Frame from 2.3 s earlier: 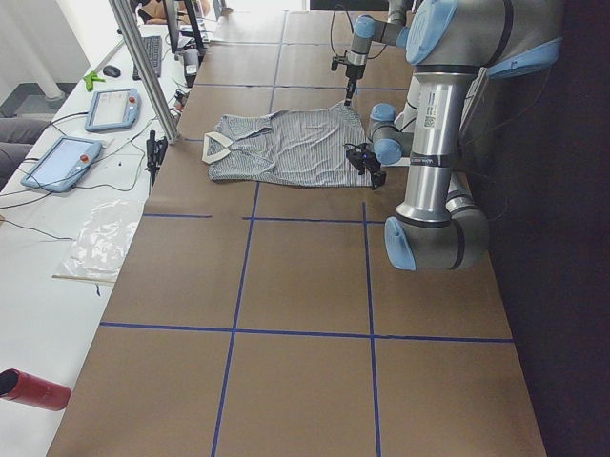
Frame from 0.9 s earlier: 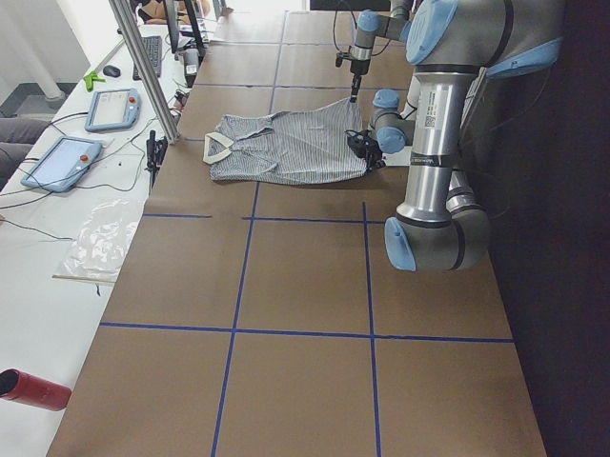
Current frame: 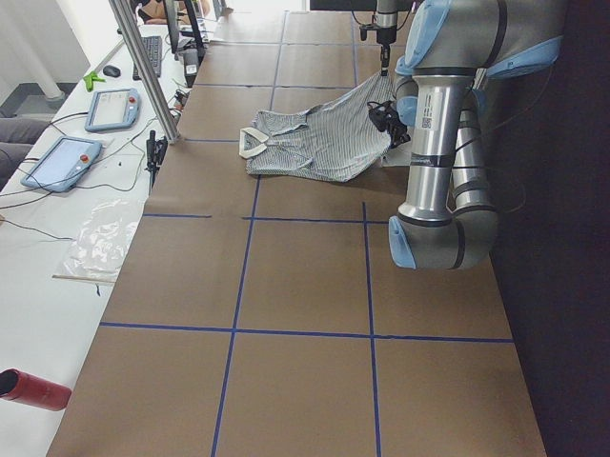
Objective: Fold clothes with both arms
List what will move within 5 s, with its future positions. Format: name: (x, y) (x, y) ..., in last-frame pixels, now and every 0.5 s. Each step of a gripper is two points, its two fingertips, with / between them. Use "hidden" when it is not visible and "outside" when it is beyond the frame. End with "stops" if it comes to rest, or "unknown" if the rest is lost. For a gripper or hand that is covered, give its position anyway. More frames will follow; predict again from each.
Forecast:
striped polo shirt: (322, 141) (310, 143) (299, 144) (292, 146) (287, 147) (284, 148) stops
robot's left gripper: (393, 148)/(393, 147) (372, 139)/(372, 139) (331, 142)/(331, 141) (291, 150)/(291, 149) (255, 171)/(255, 171) (250, 177)/(250, 177) (248, 171)/(248, 170) (249, 169)/(248, 168) (250, 170)/(247, 158) (251, 170)/(246, 150) (255, 160)/(251, 140)
robot's right gripper: (385, 77)/(385, 77) (359, 78)/(359, 78) (310, 77)/(310, 77) (284, 88)/(284, 88) (268, 97)/(268, 96) (253, 98)/(253, 98) (249, 98)/(249, 98) (251, 100)/(251, 100) (250, 103)/(254, 97) (260, 103)/(266, 96) (288, 105)/(293, 99)

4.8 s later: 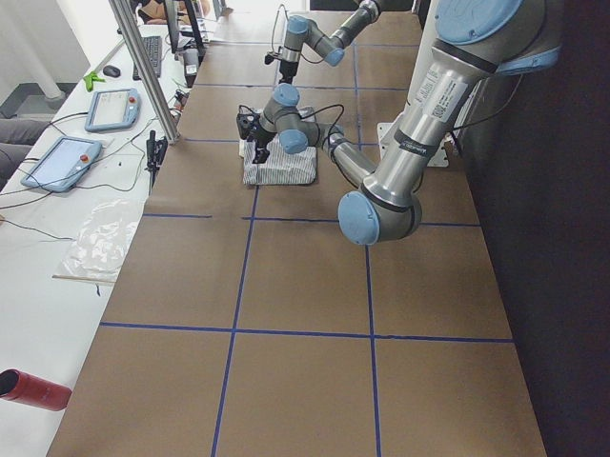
striped polo shirt: (279, 149) (279, 149) (279, 149) (279, 149) (279, 149) (291, 140) (309, 128) (314, 124) (319, 120) stops
robot's left gripper: (254, 164)/(250, 144) (256, 155)/(252, 135) (257, 154)/(253, 134) (258, 153)/(253, 133) (258, 152)/(253, 131) (260, 148)/(255, 127) (268, 145)/(263, 125) (280, 144)/(275, 123) (321, 151)/(311, 134) (347, 158)/(335, 146) (348, 158)/(336, 146)
robot's right gripper: (279, 104)/(285, 98) (299, 108)/(305, 102) (306, 113)/(311, 105) (310, 115)/(313, 109) (313, 112)/(314, 111) (320, 103)/(320, 103) (354, 94)/(354, 94) (378, 96)/(379, 93) (361, 94)/(365, 87) (343, 89)/(349, 84) (339, 88)/(346, 84)

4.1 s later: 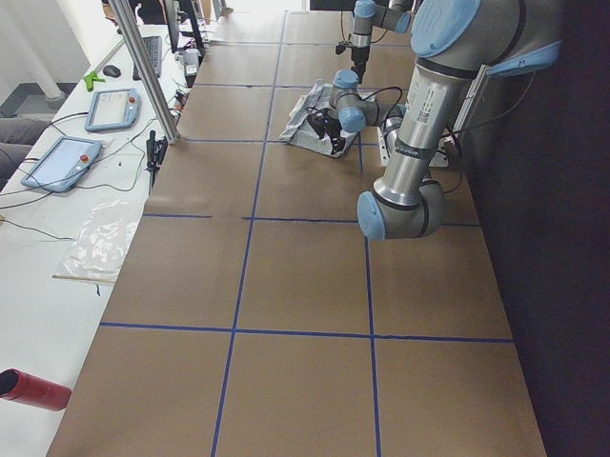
striped polo shirt: (320, 119) (320, 119) (320, 119) (320, 119) (314, 125) (308, 130) (298, 137) (290, 143) (287, 144) stops
robot's left gripper: (330, 153)/(320, 139) (348, 158)/(336, 146) (348, 158)/(336, 146) (344, 155)/(338, 150) (336, 152)/(336, 152) (307, 158)/(307, 157) (264, 162)/(264, 161) (236, 154)/(236, 153) (226, 162)/(224, 154) (233, 167)/(232, 148) (255, 155)/(255, 136)
robot's right gripper: (355, 93)/(361, 86) (342, 88)/(348, 84) (339, 88)/(345, 84) (339, 88)/(345, 84) (338, 89)/(345, 84) (338, 89)/(344, 84) (336, 91)/(343, 86) (336, 91)/(343, 86) (333, 93)/(339, 88) (324, 99)/(327, 92) (319, 114)/(320, 101)

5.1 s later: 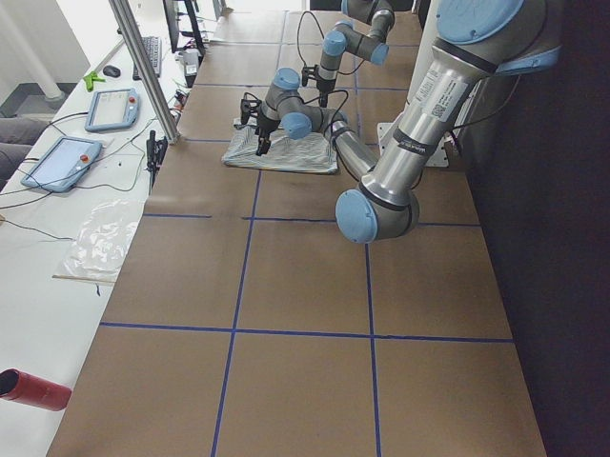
robot's right gripper: (321, 117)/(321, 104) (329, 127)/(328, 112) (331, 129)/(330, 114) (332, 128)/(330, 113) (330, 124)/(327, 108) (331, 113)/(328, 98) (329, 114)/(325, 100) (327, 120)/(323, 109) (332, 119)/(330, 113) (337, 120)/(335, 115) (337, 120)/(335, 116)

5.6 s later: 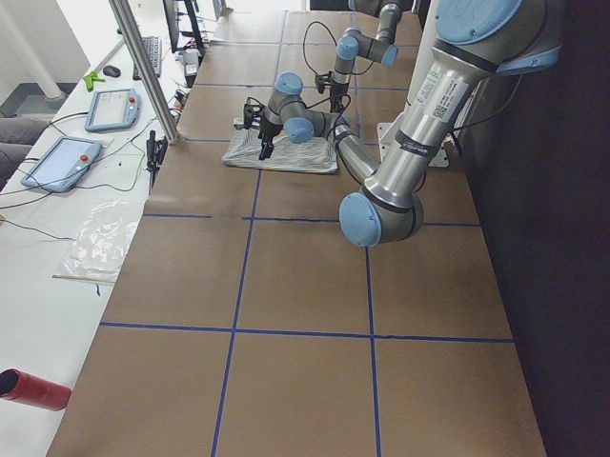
robot's right gripper: (334, 119)/(333, 115) (335, 120)/(333, 115) (335, 121)/(333, 116) (335, 121)/(333, 117) (334, 120)/(334, 120) (333, 116)/(333, 116) (339, 116)/(339, 116) (346, 118)/(346, 118) (335, 118)/(338, 109) (318, 120)/(318, 107) (320, 121)/(316, 106)

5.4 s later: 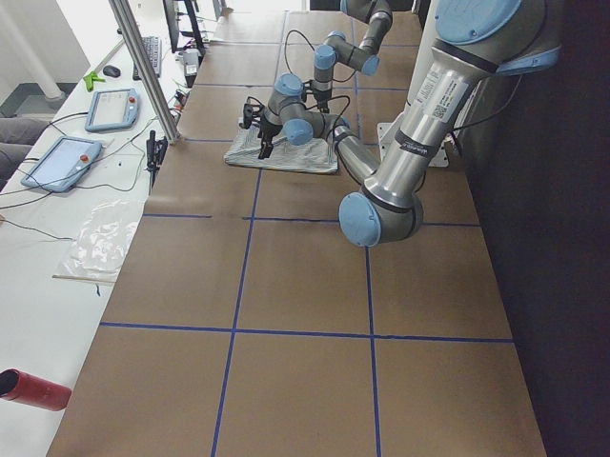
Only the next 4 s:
robot's right gripper: (325, 124)/(320, 110) (327, 126)/(323, 112) (326, 125)/(321, 111) (324, 123)/(320, 109) (320, 118)/(316, 104) (315, 114)/(311, 100) (313, 104)/(310, 90) (314, 90)/(308, 76) (291, 104)/(286, 90)

